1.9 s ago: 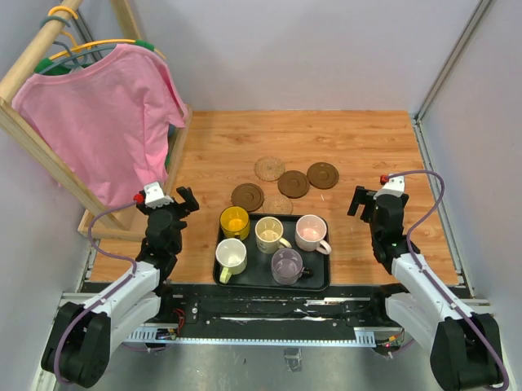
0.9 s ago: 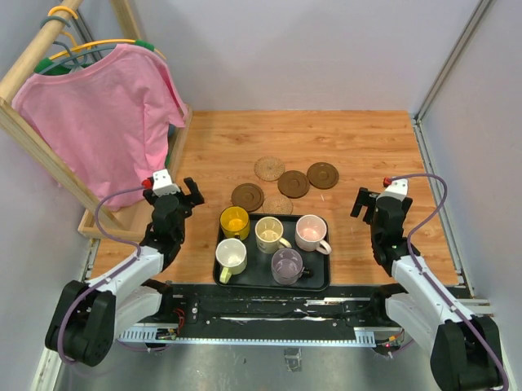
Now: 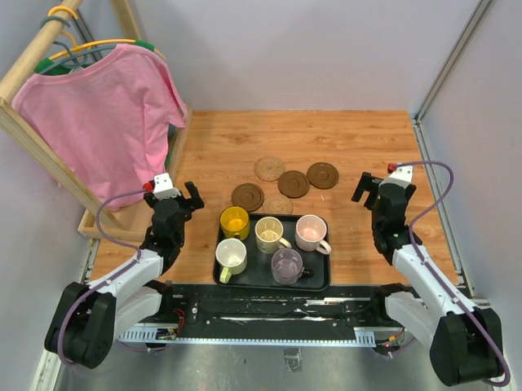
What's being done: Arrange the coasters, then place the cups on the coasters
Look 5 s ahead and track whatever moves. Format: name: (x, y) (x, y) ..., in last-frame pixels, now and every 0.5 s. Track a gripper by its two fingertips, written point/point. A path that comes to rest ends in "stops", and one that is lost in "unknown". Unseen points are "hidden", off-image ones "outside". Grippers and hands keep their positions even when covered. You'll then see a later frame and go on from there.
light woven coaster: (269, 169) (269, 169) (269, 169) (269, 169) (269, 169) (269, 169) (269, 169) (269, 169) (268, 168) (261, 165) (244, 163)
dark brown wooden coaster: (294, 184) (294, 184) (294, 184) (294, 184) (294, 184) (294, 184) (294, 184) (294, 184) (294, 184) (291, 180) (287, 173)
robot's left gripper: (167, 193)/(194, 186) (195, 161)/(200, 161) (211, 151)/(216, 151) (202, 150)/(225, 150) (205, 151)/(228, 151) (235, 146)/(240, 146) (258, 156)/(266, 158) (266, 167)/(272, 169) (270, 168)/(277, 169) (261, 163)/(271, 164) (233, 160)/(247, 160)
robot's right gripper: (362, 184)/(391, 191) (352, 167)/(355, 168) (343, 154)/(356, 154) (331, 156)/(359, 154) (322, 150)/(337, 146) (310, 159)/(310, 159) (295, 174)/(295, 174) (292, 181)/(294, 180) (292, 187)/(294, 186) (286, 178)/(291, 177) (279, 166)/(284, 164)

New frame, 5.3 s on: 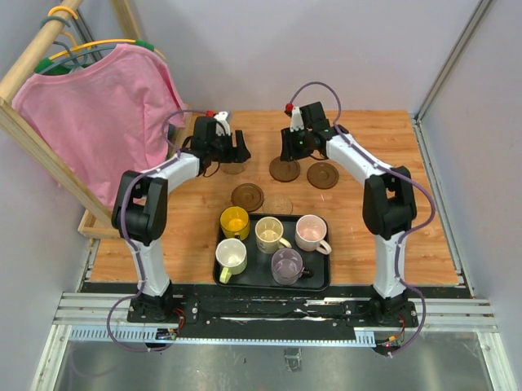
light woven coaster: (233, 162) (233, 162) (233, 162) (233, 162) (233, 162) (233, 162) (233, 162) (233, 162) (240, 161) (250, 159) (254, 159)
dark brown wooden coaster: (247, 197) (247, 197) (247, 197) (246, 198) (230, 198) (210, 197) (200, 189) (201, 173) (210, 168) (220, 165) (225, 164)
light woven coaster: (277, 206) (277, 206) (278, 206) (284, 205) (305, 204) (332, 204) (351, 198) (357, 177) (354, 175) stops
robot's left gripper: (233, 155)/(250, 155) (245, 194)/(259, 196) (251, 195)/(259, 196) (246, 201)/(253, 201) (225, 195)/(233, 195) (202, 197)/(211, 196) (200, 177)/(210, 175) (203, 162)/(213, 160) (220, 162)/(230, 161) (235, 167)/(245, 168) (228, 170)/(238, 170)
robot's right gripper: (281, 160)/(288, 158) (286, 199)/(288, 198) (278, 202)/(279, 201) (281, 206)/(283, 206) (311, 201)/(312, 201) (341, 208)/(343, 209) (355, 195)/(357, 196) (360, 178)/(361, 178) (353, 169)/(356, 170) (333, 162)/(336, 162) (299, 154)/(303, 153)

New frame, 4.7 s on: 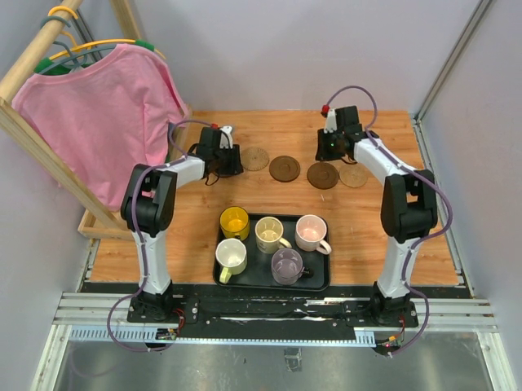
robot's left gripper: (233, 170)/(243, 170) (219, 168)/(229, 166) (211, 164)/(221, 162) (211, 164)/(221, 161) (217, 162)/(228, 160) (217, 163)/(228, 160) (216, 162)/(228, 160) (216, 164)/(228, 161) (216, 164)/(228, 161) (216, 164)/(228, 162) (217, 168)/(229, 166)
robot's right gripper: (316, 159)/(319, 158) (296, 161)/(299, 160) (286, 161)/(289, 160) (267, 159)/(271, 157) (253, 153)/(256, 151) (250, 161)/(254, 160) (253, 170)/(256, 169) (252, 172)/(255, 172) (250, 171)/(254, 171) (251, 164)/(254, 163) (267, 166)/(269, 165)

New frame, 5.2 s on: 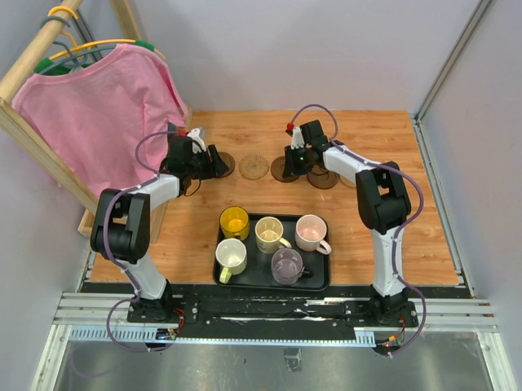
robot's left gripper: (216, 170)/(228, 168) (219, 171)/(230, 170) (254, 167)/(264, 170) (268, 171)/(278, 174) (271, 180)/(280, 183) (271, 181)/(281, 184) (276, 181)/(285, 185) (280, 182)/(290, 185) (281, 179)/(291, 183) (278, 183)/(287, 186) (277, 178)/(287, 181)
robot's right gripper: (283, 177)/(285, 176) (298, 184)/(301, 183) (320, 192)/(322, 191) (330, 197)/(333, 197) (324, 190)/(327, 190) (320, 183)/(323, 183) (328, 194)/(331, 194) (345, 192)/(348, 193) (350, 196)/(354, 197) (349, 189)/(352, 189) (349, 184)/(352, 185)

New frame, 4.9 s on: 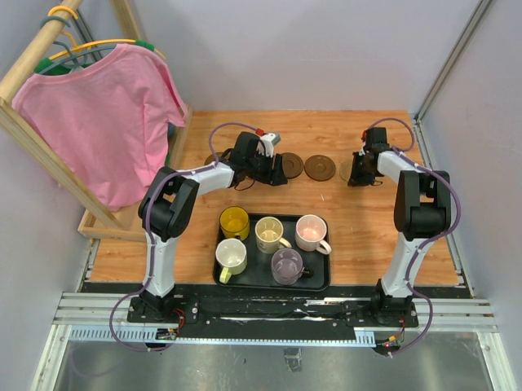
robot's left gripper: (277, 178)/(287, 182) (271, 169)/(282, 174) (250, 169)/(262, 172) (241, 168)/(252, 168) (241, 167)/(252, 168) (242, 168)/(253, 168) (243, 169)/(254, 169) (243, 170)/(254, 171) (244, 170)/(254, 171) (243, 170)/(254, 171) (242, 166)/(253, 167)
robot's right gripper: (349, 184)/(353, 185) (347, 186)/(349, 187) (335, 160)/(337, 160) (325, 164)/(325, 164) (318, 167)/(318, 167) (320, 170)/(321, 170) (322, 170)/(323, 170) (324, 170)/(324, 170) (324, 170)/(324, 170) (323, 170)/(324, 170) (319, 159)/(321, 159)

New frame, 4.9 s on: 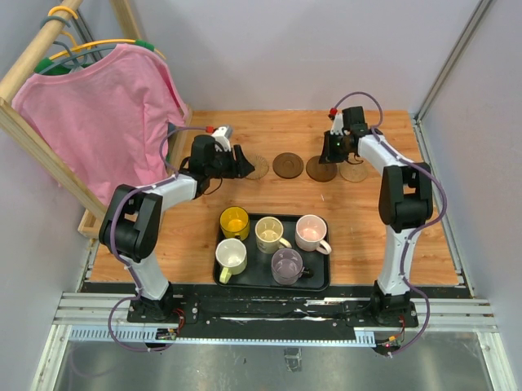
robot's left gripper: (243, 167)/(254, 168) (236, 174)/(248, 175) (217, 162)/(239, 166) (201, 166)/(225, 169) (194, 164)/(219, 167) (194, 172)/(218, 174) (194, 183)/(218, 184) (196, 192)/(219, 193) (197, 197)/(221, 198) (200, 203)/(223, 202) (201, 197)/(225, 197)
robot's right gripper: (319, 162)/(321, 163) (323, 161)/(325, 161) (344, 150)/(355, 153) (363, 157)/(377, 162) (383, 146)/(413, 153) (377, 165)/(405, 173) (372, 173)/(399, 182) (355, 186)/(383, 191) (340, 208)/(367, 207) (322, 230)/(342, 224) (323, 238)/(337, 232)

